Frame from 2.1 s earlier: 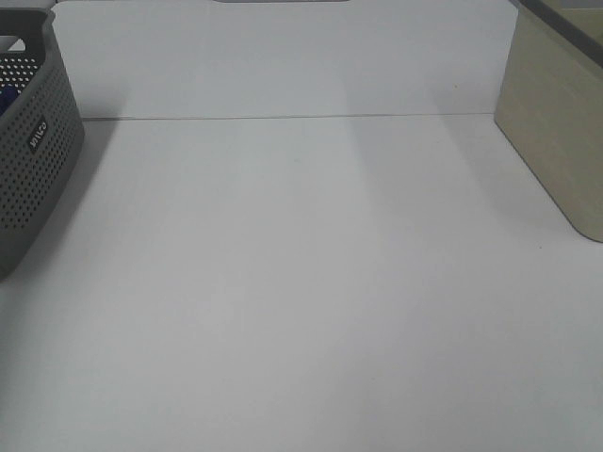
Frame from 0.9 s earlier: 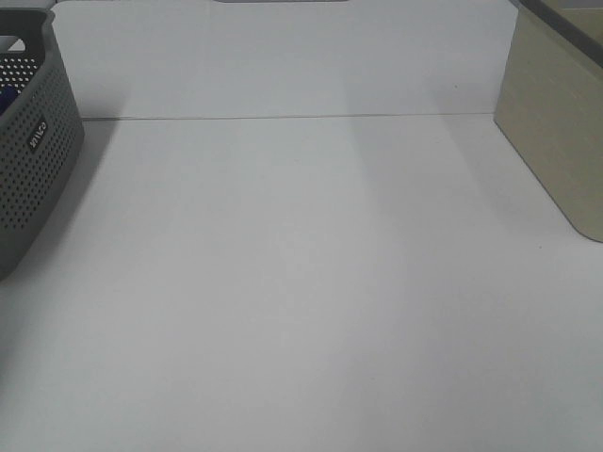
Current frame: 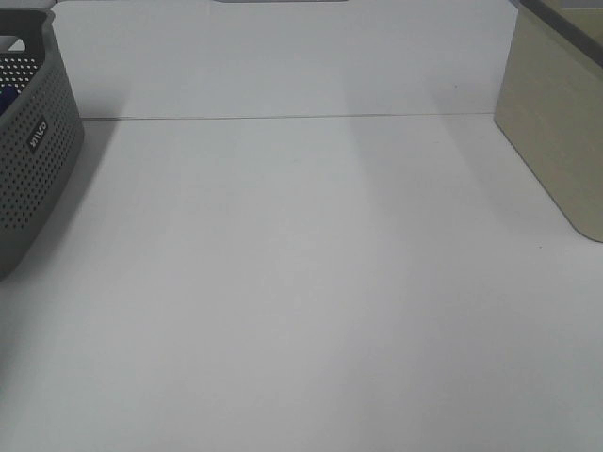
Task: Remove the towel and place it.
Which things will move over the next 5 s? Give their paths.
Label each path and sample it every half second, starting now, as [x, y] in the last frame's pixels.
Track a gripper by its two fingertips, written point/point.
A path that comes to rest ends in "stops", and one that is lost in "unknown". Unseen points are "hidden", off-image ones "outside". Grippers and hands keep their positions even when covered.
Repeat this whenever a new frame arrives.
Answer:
blue towel: [7, 98] [7, 98] [14, 69] [60, 59] [137, 71] [179, 76] [194, 76] [210, 77] [217, 78] [223, 80] [228, 81]
right gripper: outside outside outside outside outside [479, 184]/[530, 117] [409, 171]/[445, 114] [338, 158]/[360, 112] [316, 152]/[330, 120] [306, 147]/[315, 131] [301, 145]/[305, 138]

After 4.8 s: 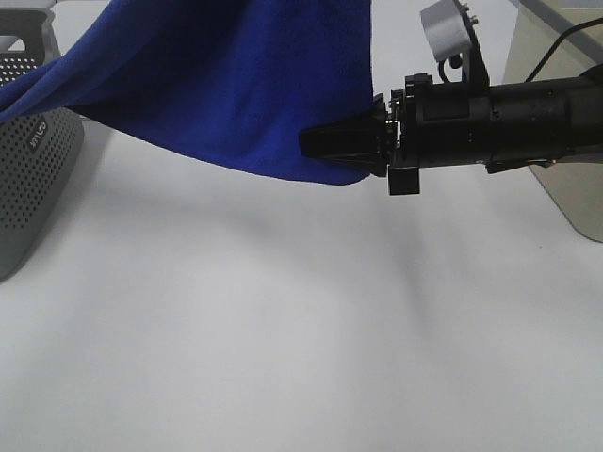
blue towel: [226, 81] [258, 88] [307, 100] [357, 112] [329, 104] [320, 92] [321, 85] [312, 79] [304, 74] [309, 71] [311, 71]

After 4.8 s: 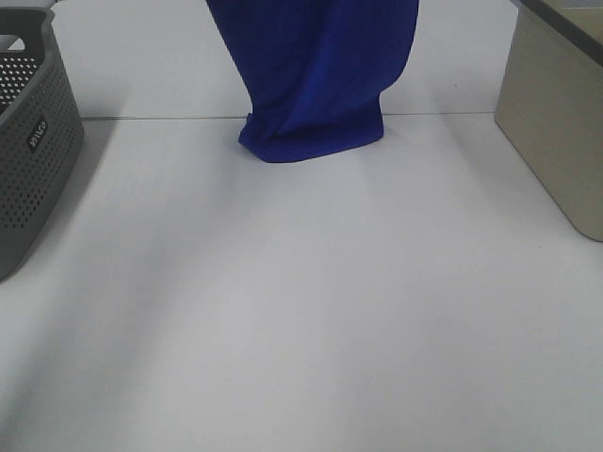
blue towel: [315, 71] [304, 72] [294, 73] [276, 88] [283, 115] [290, 103] [281, 82] [281, 68] [285, 67] [280, 67] [279, 68]

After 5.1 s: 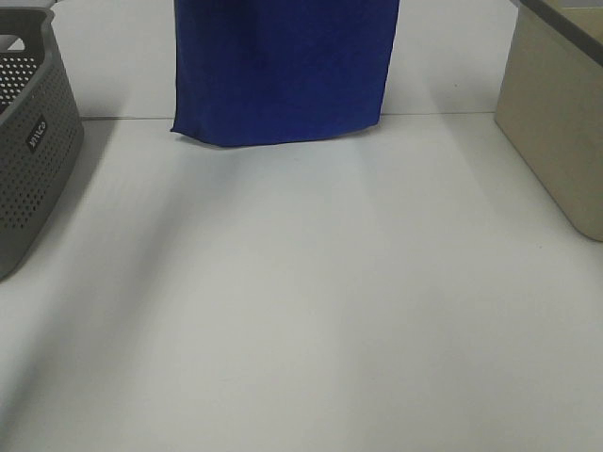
blue towel: [282, 69] [288, 75] [285, 72] [272, 89] [261, 104] [241, 104] [256, 141] [277, 278] [292, 326] [292, 333] [294, 331]
right gripper: outside outside outside outside outside outside [501, 41]/[496, 32] [515, 255]/[510, 244] [518, 424]/[521, 416] outside outside

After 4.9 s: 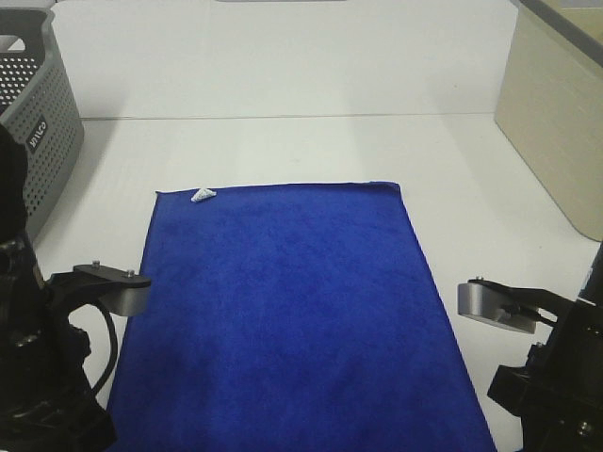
left gripper: outside outside outside outside outside [149, 382]/[204, 422] [121, 258]/[176, 275] [108, 193]/[160, 197] [122, 195]/[172, 198] [127, 205]/[176, 209] [131, 205]/[181, 208]
right gripper: outside outside outside outside outside [452, 378]/[515, 380] [411, 246]/[467, 246] [379, 184]/[428, 184] [368, 198]/[412, 196] [372, 190]/[416, 191] [378, 192]/[421, 193]

